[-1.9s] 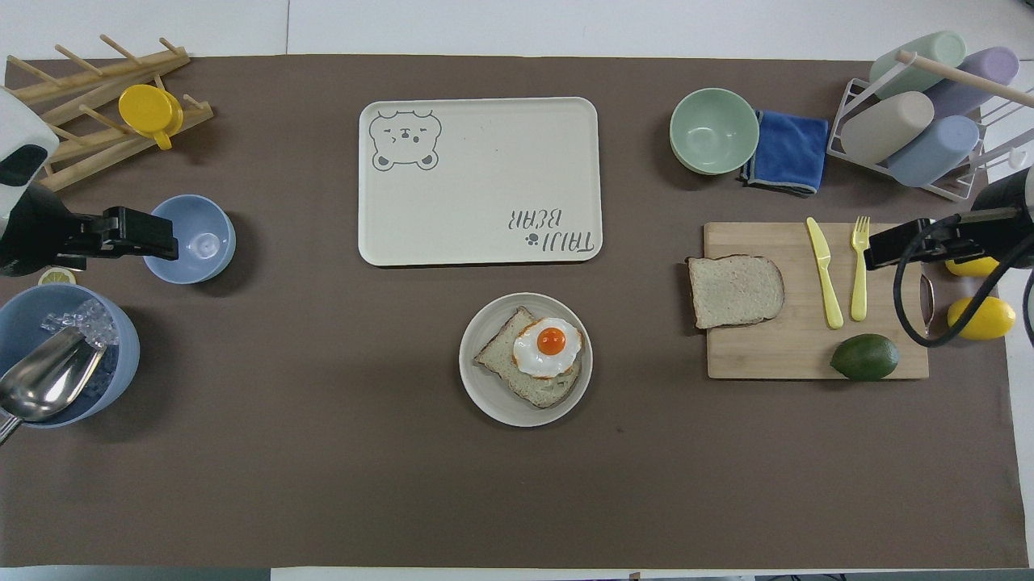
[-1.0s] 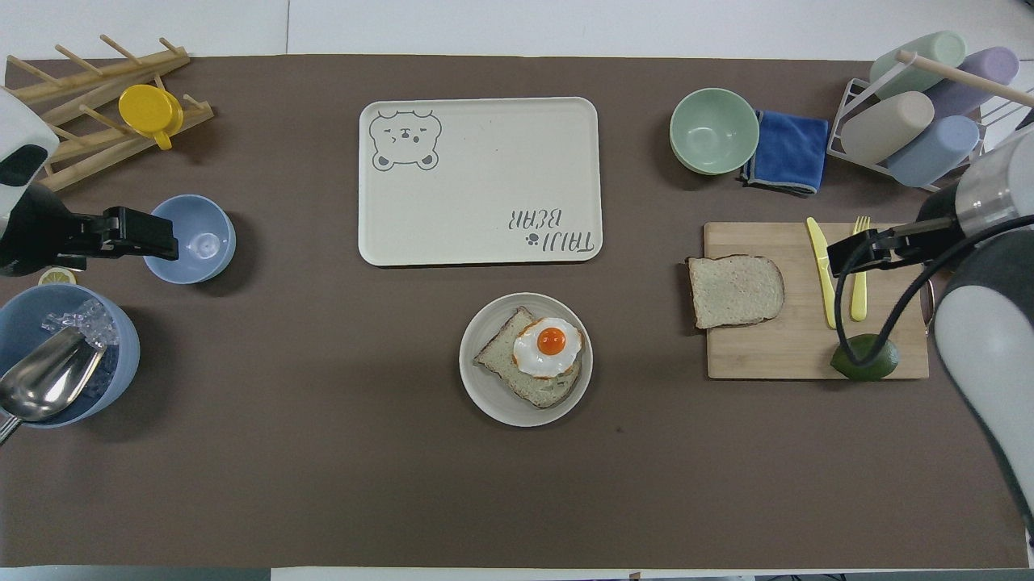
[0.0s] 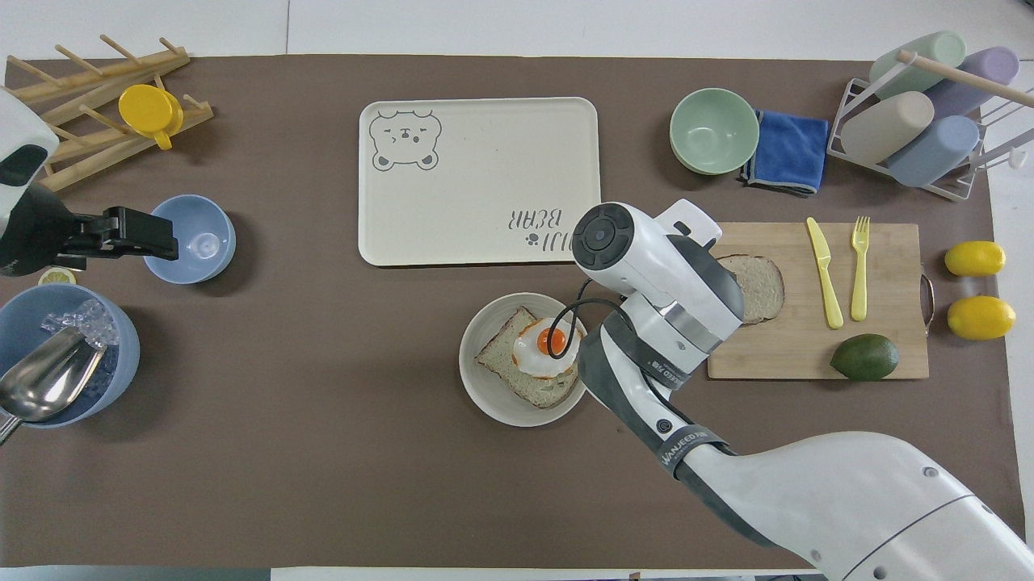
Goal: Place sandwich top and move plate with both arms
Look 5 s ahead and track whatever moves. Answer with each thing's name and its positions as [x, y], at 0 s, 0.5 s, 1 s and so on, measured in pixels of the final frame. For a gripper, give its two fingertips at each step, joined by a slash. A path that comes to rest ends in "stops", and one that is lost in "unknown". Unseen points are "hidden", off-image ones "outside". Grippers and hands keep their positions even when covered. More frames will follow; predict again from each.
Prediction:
plain bread slice: [735, 290] [735, 290] [740, 289] [734, 290] [653, 313] [593, 325] [551, 335] [541, 344] [538, 349] hidden [538, 350]
robot's right gripper: [718, 288]/[660, 290] [735, 291]/[678, 296] [731, 299]/[698, 302] [713, 298]/[704, 299] [652, 323]/[645, 324] [586, 339]/[579, 340] [538, 347]/[531, 348] [523, 353]/[516, 353] [521, 355]/[504, 355] [537, 352]/[485, 350] [631, 281]/[565, 272]

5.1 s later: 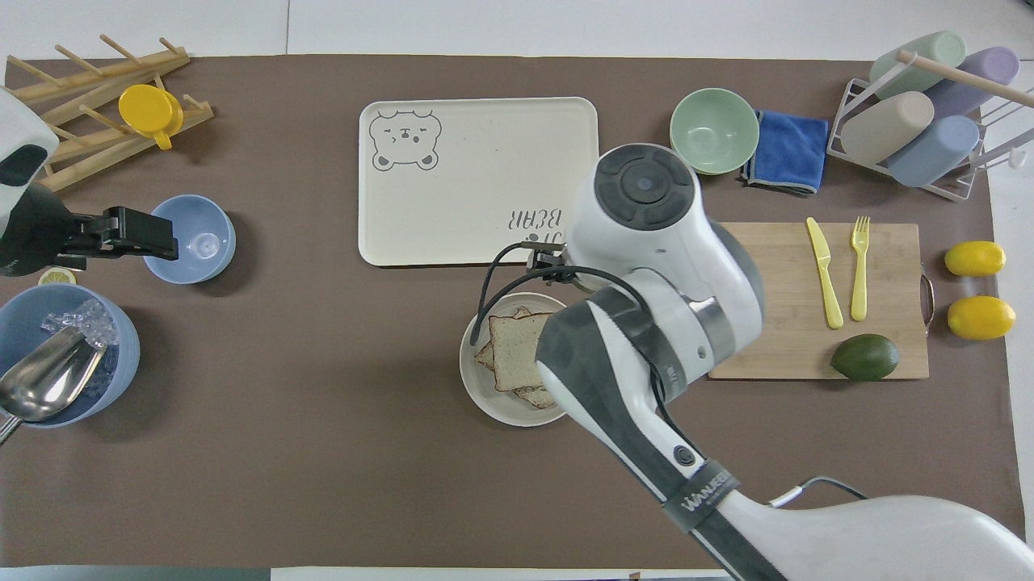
robot's left gripper: [166, 246]/[78, 258] [166, 246]/[78, 257] [168, 247]/[80, 258] [255, 255]/[176, 267] [358, 279]/[290, 291] [424, 309]/[362, 316] [455, 330]/[397, 333] [467, 335]/[411, 337] [470, 338]/[421, 339] [478, 344]/[437, 345] [467, 344]/[452, 344]
robot's right gripper: [676, 268]/[607, 256] [786, 279]/[708, 268] [873, 272]/[791, 266] [936, 272]/[854, 270] [924, 276]/[841, 277] [948, 278]/[866, 279] [967, 268]/[884, 266] stops

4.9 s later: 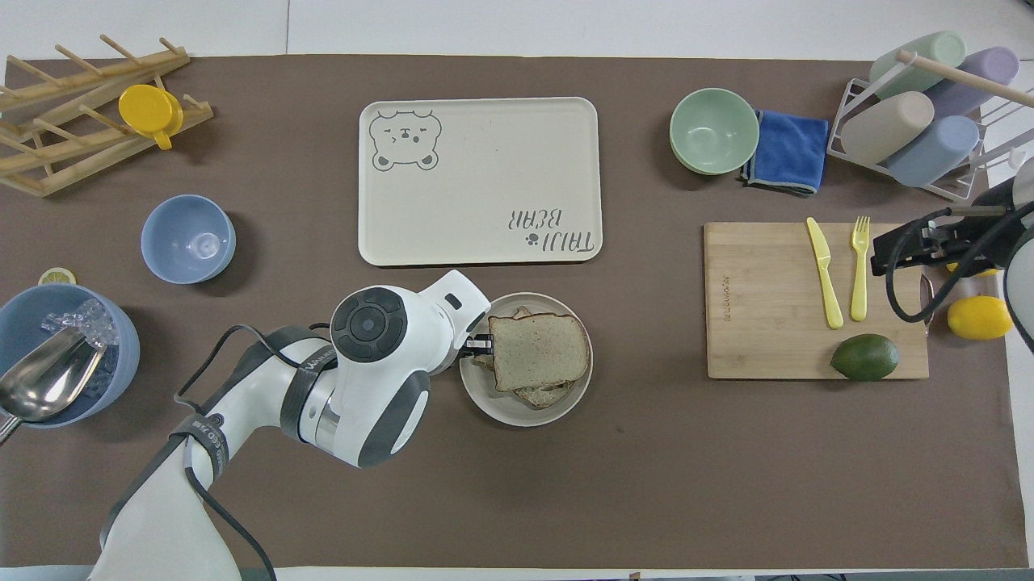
plain bread slice: [538, 350] [537, 347] [535, 340] [525, 318] [502, 250] [486, 191] [478, 158] stops
round white plate: [525, 358] [524, 354] [523, 346] [512, 326] [492, 261] [479, 203] [473, 171] stops
bread slice with fried egg: [528, 357] [527, 353] [526, 345] [515, 324] [495, 258] [481, 200] [477, 166] stops
robot's left gripper: [468, 344]/[450, 344] [463, 344]/[461, 344] [464, 341]/[461, 341] [442, 310]/[439, 311] [427, 265]/[425, 265] [412, 206]/[409, 207] [412, 183]/[409, 184] [422, 182]/[404, 190] [383, 149]/[334, 170] [279, 147]/[216, 166] [225, 189]/[149, 207]

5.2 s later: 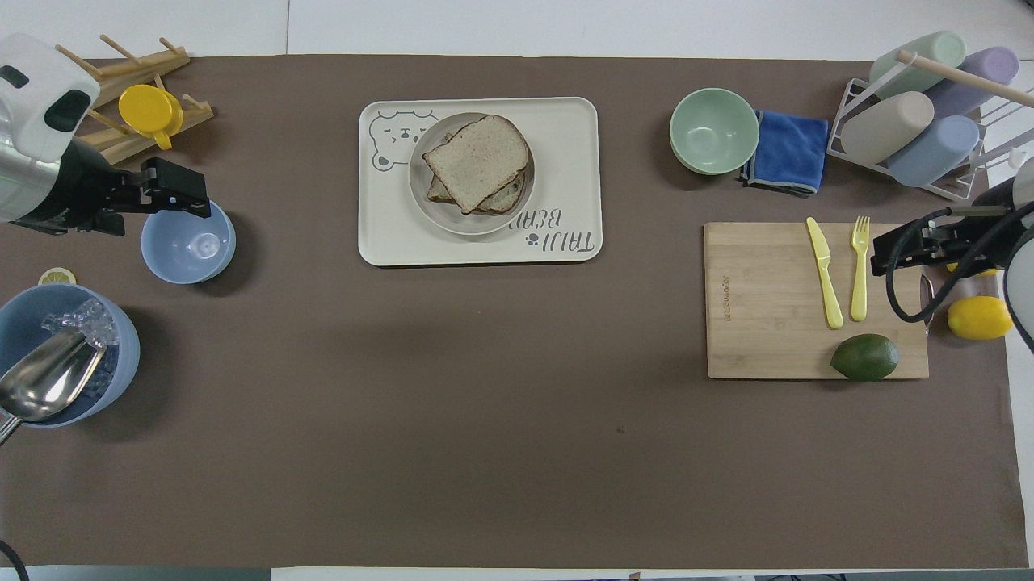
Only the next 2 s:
robot's left gripper: [197, 206]/[115, 223] [159, 253]/[73, 267] [179, 258]/[94, 269] [171, 257]/[84, 267] [169, 257]/[81, 266]

